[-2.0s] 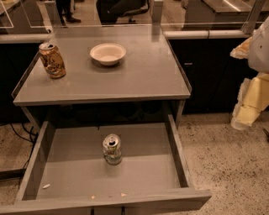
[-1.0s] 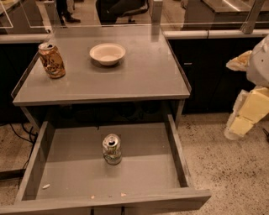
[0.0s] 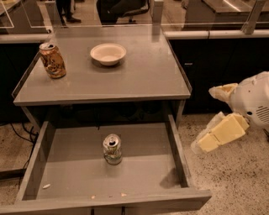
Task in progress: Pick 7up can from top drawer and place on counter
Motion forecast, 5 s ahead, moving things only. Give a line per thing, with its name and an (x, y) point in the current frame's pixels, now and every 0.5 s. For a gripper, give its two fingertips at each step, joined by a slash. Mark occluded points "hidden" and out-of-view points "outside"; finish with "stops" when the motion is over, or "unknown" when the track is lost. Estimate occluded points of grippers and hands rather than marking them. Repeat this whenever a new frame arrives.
white gripper with yellow fingers: (195, 148)/(210, 91) (187, 153)/(203, 95) (170, 164)/(188, 104) (156, 168)/(175, 114) (145, 170)/(165, 120) (136, 170)/(157, 123) (127, 171)/(148, 127) (115, 170)/(138, 130) (105, 168)/(130, 131) (100, 165)/(123, 132) (102, 158)/(118, 135)

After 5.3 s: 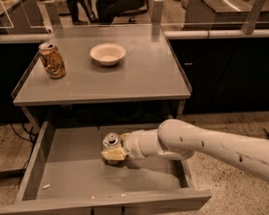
silver 7up can: (112, 149) (113, 149) (113, 150) (117, 144) (121, 127) (124, 103) (125, 87) (125, 76) (128, 67) (131, 63) (132, 66)
white gripper with yellow fingers: (103, 154)/(115, 137) (104, 153)/(115, 139) (104, 154)/(115, 139) (107, 148)/(118, 134) (111, 132)/(122, 117) (113, 109)/(126, 93) (114, 92)/(126, 76) (115, 80)/(126, 66) (119, 69)/(129, 58) (123, 63)/(133, 54) (124, 66)/(134, 56)

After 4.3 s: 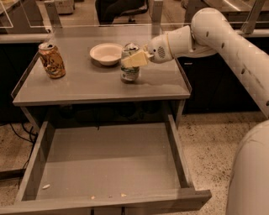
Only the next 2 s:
silver 7up can: (130, 63) (132, 65) (132, 68) (132, 70) (132, 73)
white gripper with yellow fingers: (122, 62)/(132, 53) (123, 65)/(134, 55) (123, 68)/(134, 58) (123, 72)/(134, 61) (122, 75)/(133, 63)

